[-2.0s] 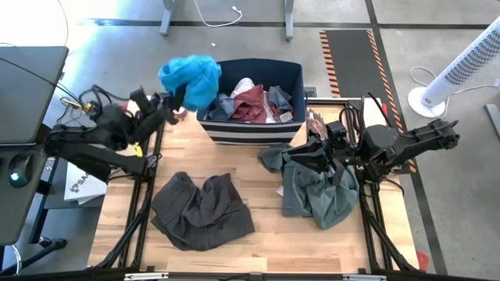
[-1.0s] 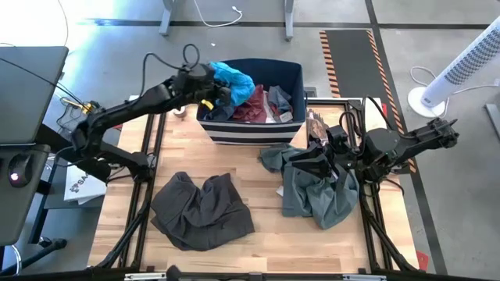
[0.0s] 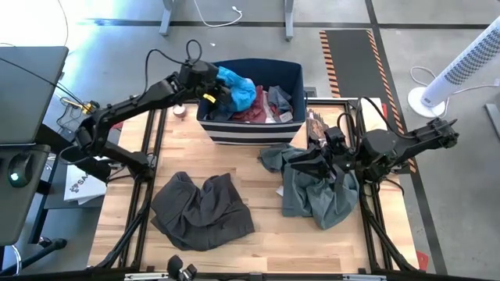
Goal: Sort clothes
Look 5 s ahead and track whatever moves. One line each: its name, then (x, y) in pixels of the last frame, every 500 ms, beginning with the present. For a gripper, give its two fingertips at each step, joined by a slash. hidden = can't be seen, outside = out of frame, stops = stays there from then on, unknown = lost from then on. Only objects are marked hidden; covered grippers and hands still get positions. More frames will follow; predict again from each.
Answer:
dark gray shorts: (202, 212) (202, 212) (202, 212) (202, 212) (202, 212) (202, 212) (202, 212) (202, 212) (204, 211) (222, 219) (224, 212)
robot's left gripper: (224, 81)/(231, 85) (211, 73)/(217, 78) (206, 130)/(207, 137) (212, 175)/(210, 183) (217, 204)/(214, 213) (227, 218)/(222, 228) (230, 230)/(226, 241) (219, 222)/(217, 231) (229, 227)/(229, 228) (228, 203)/(228, 203) (224, 192)/(224, 192)
robot's right gripper: (291, 165)/(289, 161) (290, 162)/(288, 158) (289, 161)/(287, 157) (276, 170)/(276, 166) (263, 189)/(263, 186) (263, 204)/(263, 201) (270, 215)/(269, 211) (267, 209)/(267, 205) (266, 207)/(267, 204) (270, 209)/(270, 205) (270, 208)/(271, 204)

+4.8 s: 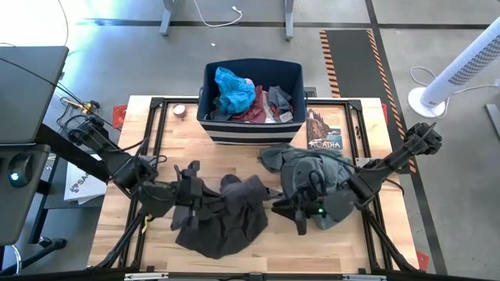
dark gray shorts: (223, 217) (225, 205) (234, 202) (240, 206) (245, 210) (245, 210) (245, 210) (246, 210) (247, 210) (247, 206) (243, 190)
robot's left gripper: (224, 197)/(224, 197) (229, 172)/(229, 172) (237, 170)/(237, 174) (216, 185)/(215, 195) (196, 205)/(195, 215) (189, 206)/(193, 212) (184, 203)/(190, 206) (194, 203)/(198, 206) (203, 205)/(203, 206) (211, 178)/(211, 178) (215, 161)/(215, 161)
robot's right gripper: (272, 209)/(273, 205) (268, 209)/(268, 205) (262, 195)/(262, 191) (258, 182)/(259, 178) (259, 185)/(260, 182) (261, 190)/(262, 186) (261, 190)/(262, 186) (261, 190)/(262, 187) (261, 190)/(262, 186) (260, 197)/(259, 192) (251, 183)/(251, 178)

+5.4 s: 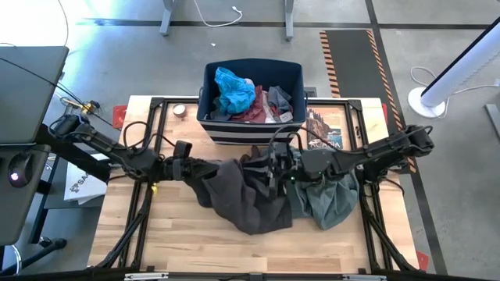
dark gray shorts: (245, 194) (246, 195) (246, 196) (246, 196) (247, 196) (248, 194) (254, 188) (257, 194) (259, 195) (259, 194) (250, 200)
robot's left gripper: (219, 167)/(219, 167) (224, 170)/(224, 170) (223, 172)/(223, 172) (223, 173)/(223, 173) (224, 175)/(223, 175) (218, 169)/(215, 171) (206, 157)/(203, 162) (213, 167)/(211, 173) (222, 169)/(222, 178) (220, 163)/(220, 164) (212, 149)/(212, 149)
robot's right gripper: (244, 170)/(245, 165) (233, 178)/(235, 172) (230, 181)/(235, 166) (222, 186)/(227, 170) (226, 182)/(226, 181) (246, 176)/(246, 176) (273, 169)/(273, 169) (274, 177)/(274, 177) (273, 177)/(273, 177) (274, 178)/(274, 178) (278, 195)/(276, 190)

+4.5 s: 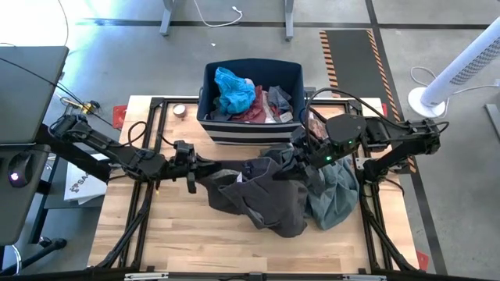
dark gray shorts: (259, 194) (250, 200) (241, 205) (233, 210) (233, 221) (233, 227) stops
robot's left gripper: (220, 163)/(220, 164) (212, 149)/(212, 149) (203, 145)/(203, 145) (205, 194)/(205, 194) (212, 196)/(212, 196) (217, 188)/(217, 188) (218, 188)/(218, 188) (210, 199)/(210, 199) (205, 197)/(205, 197) (218, 192)/(218, 192) (218, 193)/(218, 193)
robot's right gripper: (274, 178)/(274, 178) (278, 195)/(276, 190) (267, 185)/(264, 175) (244, 176)/(239, 168) (234, 201)/(229, 194) (231, 204)/(225, 196) (226, 197)/(222, 189) (225, 194)/(221, 184) (228, 200)/(219, 183) (222, 210)/(214, 191) (221, 205)/(218, 200)

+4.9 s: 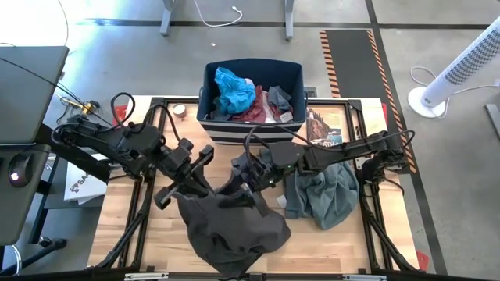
dark gray shorts: (232, 228) (233, 226) (239, 222) (254, 217) (264, 219) (262, 222) (262, 222) (258, 215) (254, 203) (252, 181) (251, 178)
robot's left gripper: (215, 196)/(215, 196) (228, 181)/(226, 186) (214, 167)/(210, 181) (199, 152)/(197, 164) (218, 177)/(219, 182) (224, 173)/(223, 176) (245, 180)/(242, 185) (251, 189)/(249, 191) (207, 181)/(206, 181) (193, 173)/(193, 173) (190, 172)/(190, 172)
robot's right gripper: (221, 207)/(217, 198) (220, 202)/(219, 201) (228, 195)/(228, 195) (253, 173)/(253, 173) (257, 177)/(257, 177) (265, 194)/(265, 194) (268, 197)/(268, 197) (268, 197)/(268, 197) (289, 179)/(289, 179) (294, 151)/(294, 151) (295, 145)/(295, 145)

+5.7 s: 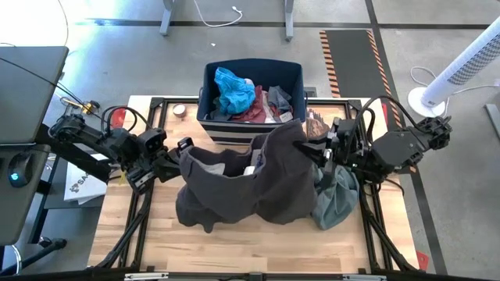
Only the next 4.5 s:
robot's left gripper: (188, 172)/(188, 172) (185, 173)/(185, 173) (185, 175)/(185, 175) (201, 182)/(193, 187) (217, 165)/(215, 178) (211, 147)/(217, 158) (217, 148)/(217, 149) (198, 162)/(198, 162) (194, 159)/(194, 159) (194, 151)/(194, 151)
robot's right gripper: (294, 143)/(295, 142) (288, 146)/(290, 139) (285, 142)/(285, 142) (286, 147)/(286, 147) (289, 141)/(289, 141) (290, 140)/(290, 140) (289, 141)/(289, 141) (297, 140)/(297, 139) (296, 144)/(301, 136) (302, 151)/(307, 142)

